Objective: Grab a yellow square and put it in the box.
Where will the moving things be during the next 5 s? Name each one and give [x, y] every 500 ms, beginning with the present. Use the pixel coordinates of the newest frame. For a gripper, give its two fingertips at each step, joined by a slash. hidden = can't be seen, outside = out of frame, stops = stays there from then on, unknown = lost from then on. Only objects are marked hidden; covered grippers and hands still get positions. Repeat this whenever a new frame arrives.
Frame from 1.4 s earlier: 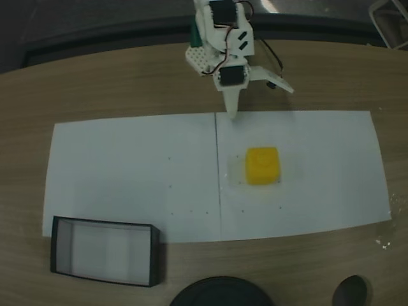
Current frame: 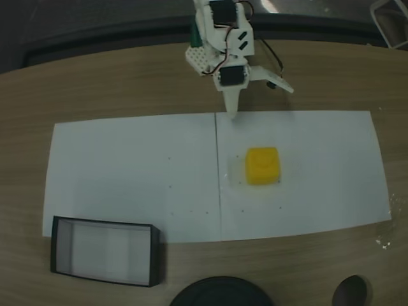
yellow block: [263, 166] [263, 166] [263, 166] [263, 166] [263, 166] [251, 167] [192, 176] [134, 185] [103, 211] [110, 239] [117, 248]
white robot gripper: [232, 119]/[232, 115] [238, 101]/[235, 107] [254, 93]/[244, 99] [294, 126]/[266, 102] [277, 170]/[264, 142] [259, 186]/[254, 156] [192, 191]/[198, 162] [125, 196]/[143, 168] [91, 218]/[113, 194] [98, 248]/[118, 223] [134, 230]/[146, 221]

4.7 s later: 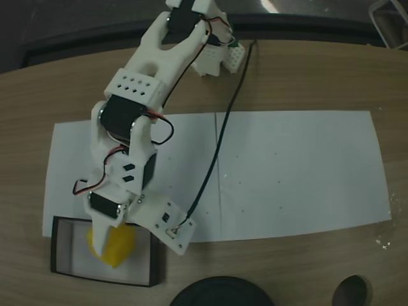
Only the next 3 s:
yellow block: [112, 244] [120, 251] stops
white robot gripper: [99, 255]/[120, 228] [157, 214]/[164, 216] [285, 54]/[280, 50] outside [244, 95]/[242, 92] [233, 134]/[232, 128] [228, 135]/[228, 129]

